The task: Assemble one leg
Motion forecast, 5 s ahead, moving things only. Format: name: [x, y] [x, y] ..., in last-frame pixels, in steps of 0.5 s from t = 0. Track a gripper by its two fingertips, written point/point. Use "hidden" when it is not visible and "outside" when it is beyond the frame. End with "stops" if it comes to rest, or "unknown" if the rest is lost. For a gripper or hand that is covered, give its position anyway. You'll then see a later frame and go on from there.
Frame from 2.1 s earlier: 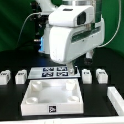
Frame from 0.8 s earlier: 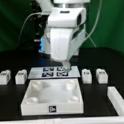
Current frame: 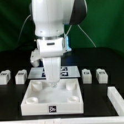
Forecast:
white square tabletop: [53, 97] [53, 97] [53, 97] [57, 98] [66, 100] [81, 104] [88, 104] stops
robot gripper: [54, 88]/[56, 75] [54, 88]/[56, 79] [54, 85]/[55, 83] [57, 86]/[57, 83] [64, 87]/[64, 84] [76, 91]/[76, 88] [83, 92]/[82, 89] [82, 94]/[80, 87] [81, 95]/[79, 84] [82, 95]/[80, 81] [87, 86]/[95, 76]

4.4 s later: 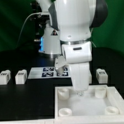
white table leg with tags: [102, 76] [102, 76] [102, 76] [102, 76] [102, 76] [102, 76] [102, 76] [102, 76] [104, 76] [104, 76] [104, 73]
robot gripper: [81, 96]/[77, 82] [86, 88]/[92, 77] [91, 79]/[107, 72] [96, 71]/[122, 67] [96, 71]/[121, 68] [93, 71]/[118, 70] [93, 73]/[118, 72] [93, 76]/[118, 74] [96, 76]/[112, 75] [98, 76]/[109, 75] [98, 73]/[109, 72]

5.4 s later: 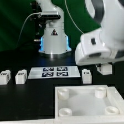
white table leg with tags: [104, 68] [100, 62] [100, 58] [106, 57] [112, 72] [114, 86] [112, 93] [112, 96] [112, 97] stops
robot gripper: [98, 67]/[108, 66] [93, 60]/[105, 58] [92, 55]/[106, 53] [97, 53]/[112, 50] [102, 68]/[118, 65] [104, 82]/[120, 78] [102, 88]/[118, 85] [103, 91]/[119, 88] [100, 93]/[121, 89] [96, 94]/[123, 88] [95, 95]/[123, 88]

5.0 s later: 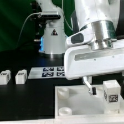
robot gripper: [95, 95]/[123, 88] [96, 87]/[123, 81] [95, 90]/[123, 84] [95, 93]/[123, 88] [102, 92]/[120, 89] [103, 90]/[118, 92] [107, 86]/[116, 93] [108, 83]/[119, 97] [102, 86]/[123, 96] [101, 92]/[123, 94] [105, 95]/[122, 95]

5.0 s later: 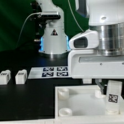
robot gripper: [105, 95]/[122, 95] [110, 93]/[120, 99] [111, 91]/[120, 103] [105, 91]/[123, 102] [99, 94]/[123, 96] [99, 95]/[123, 93] [104, 92]/[120, 96] [108, 90]/[115, 100] [103, 91]/[121, 101] [98, 94]/[123, 98] [100, 96]/[121, 96]

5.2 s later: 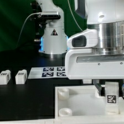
robot gripper: [103, 96]/[120, 96] [101, 94]/[115, 101] [104, 92]/[114, 104] [106, 91]/[117, 105] [101, 93]/[123, 101] [97, 97]/[122, 97] [103, 97]/[119, 99] [103, 95]/[114, 102] [104, 94]/[110, 105] [100, 94]/[120, 103] [97, 97]/[123, 97]

